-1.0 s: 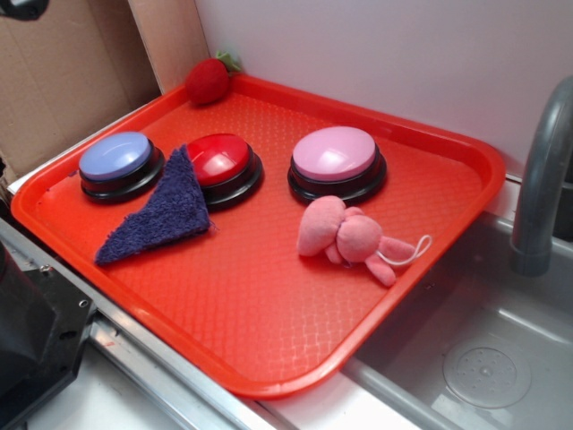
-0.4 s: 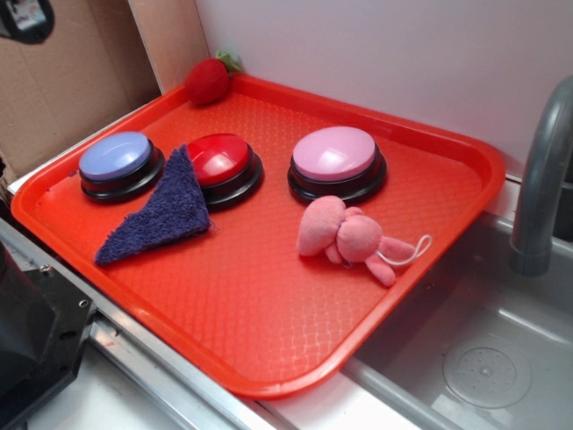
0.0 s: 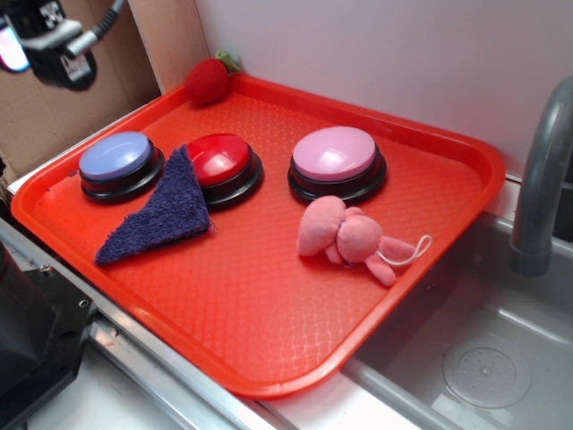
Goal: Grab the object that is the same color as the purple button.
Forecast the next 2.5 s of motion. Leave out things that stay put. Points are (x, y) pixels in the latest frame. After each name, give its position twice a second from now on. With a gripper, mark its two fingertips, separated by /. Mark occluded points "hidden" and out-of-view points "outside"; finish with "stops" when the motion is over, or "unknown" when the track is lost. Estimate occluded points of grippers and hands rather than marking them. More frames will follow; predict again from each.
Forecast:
dark purple triangular cloth: (164, 213) (164, 213) (164, 214) (160, 212) (153, 207) (148, 202)
robot's right gripper: (30, 71)/(81, 83) (83, 154)/(134, 168) (127, 205)/(174, 220) (145, 228)/(188, 242) (150, 233)/(177, 242) (143, 208)/(164, 213)

